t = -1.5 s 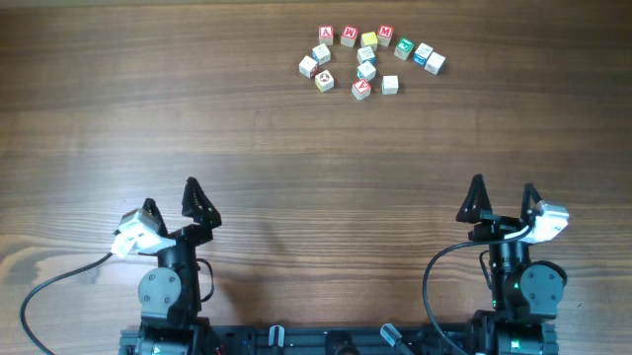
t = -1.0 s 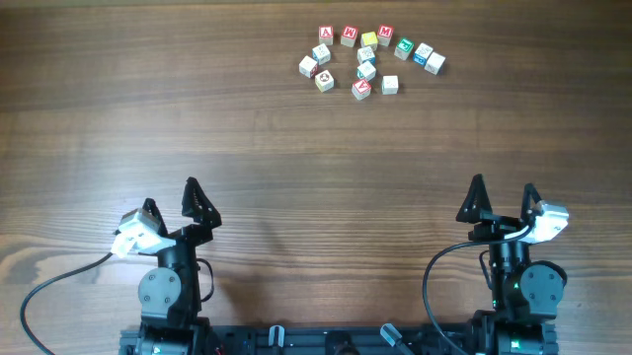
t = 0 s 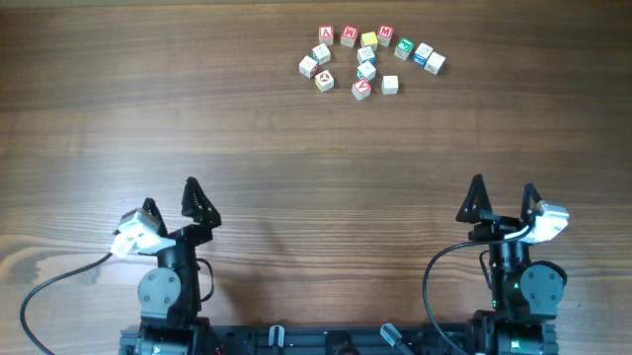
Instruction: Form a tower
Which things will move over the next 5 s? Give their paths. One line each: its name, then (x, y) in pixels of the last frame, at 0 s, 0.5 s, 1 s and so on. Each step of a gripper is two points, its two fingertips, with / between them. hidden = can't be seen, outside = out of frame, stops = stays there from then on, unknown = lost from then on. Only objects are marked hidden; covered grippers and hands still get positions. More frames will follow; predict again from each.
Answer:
white and red letter block: (308, 67) hidden hidden hidden (308, 67) (308, 67) hidden hidden hidden (347, 145) (347, 145)
left gripper: (149, 199)/(192, 177) (198, 147)/(240, 134) (248, 94)/(288, 91) (297, 41)/(336, 47) (291, 58)/(317, 64) (297, 61)/(316, 65) (309, 82)/(327, 87) (322, 108)/(339, 115) (334, 134)/(352, 142) (327, 107)/(358, 121) (286, 63)/(327, 73)

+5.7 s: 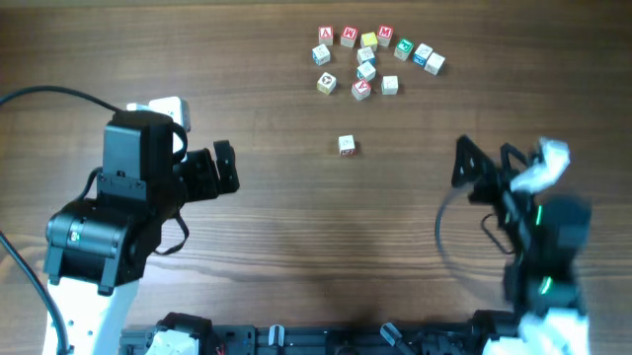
right gripper: (462, 137)/(508, 145) (398, 84)/(434, 86) (378, 83)/(405, 83) (379, 93)/(396, 92) (360, 112)/(378, 111) (341, 131)/(359, 129) (336, 136)/(355, 134) (333, 141)/(352, 139) (328, 146)/(347, 143) (323, 153)/(341, 147) (326, 159)/(342, 149)

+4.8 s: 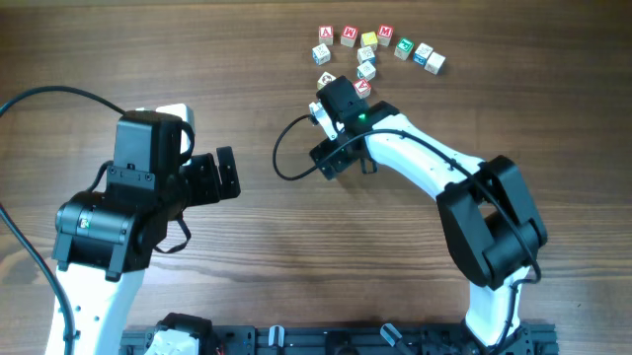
right gripper: (319, 164)/(336, 153) (335, 153)/(352, 143) (341, 148)/(359, 143) (341, 146)/(360, 142) (340, 144)/(358, 140) (340, 144)/(358, 140) (338, 146)/(361, 143) (333, 131)/(372, 128) (347, 70)/(384, 69) (353, 72)/(378, 72) (359, 70)/(378, 70)

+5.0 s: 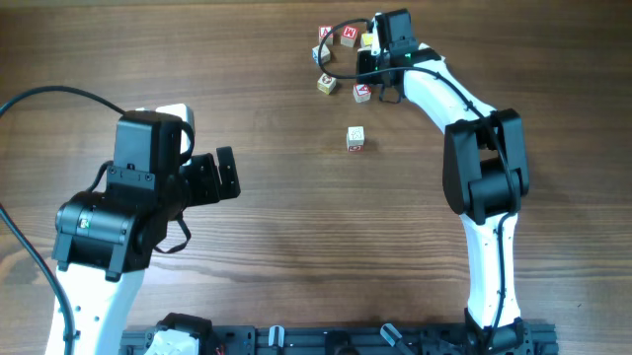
white and teal letter block: hidden (381, 89) hidden hidden hidden hidden hidden hidden hidden (357, 129) (357, 129)
right gripper: (359, 70)/(378, 70) (370, 86)/(392, 85) (349, 124)/(368, 124) (341, 127)/(361, 127) (340, 127)/(359, 127) (336, 130)/(363, 129) (334, 134)/(367, 133) (338, 131)/(366, 130) (336, 120)/(371, 119) (334, 108)/(376, 108) (338, 111)/(381, 111)

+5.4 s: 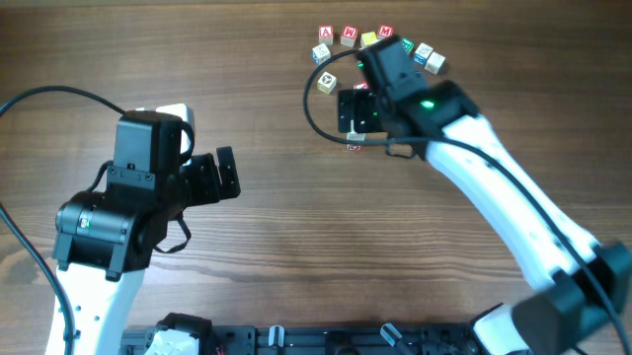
left gripper: (165, 152)/(224, 147) (165, 152)/(224, 147) (165, 152)/(224, 147) (165, 153)/(224, 148) (165, 151)/(225, 147) (168, 149)/(227, 146) (174, 165)/(231, 164) (179, 181)/(235, 182) (183, 190)/(237, 192) stops
right gripper: (342, 112)/(385, 112) (434, 103)/(483, 109) (515, 89)/(575, 102) (514, 165)/(574, 178) (493, 173)/(543, 187) stops

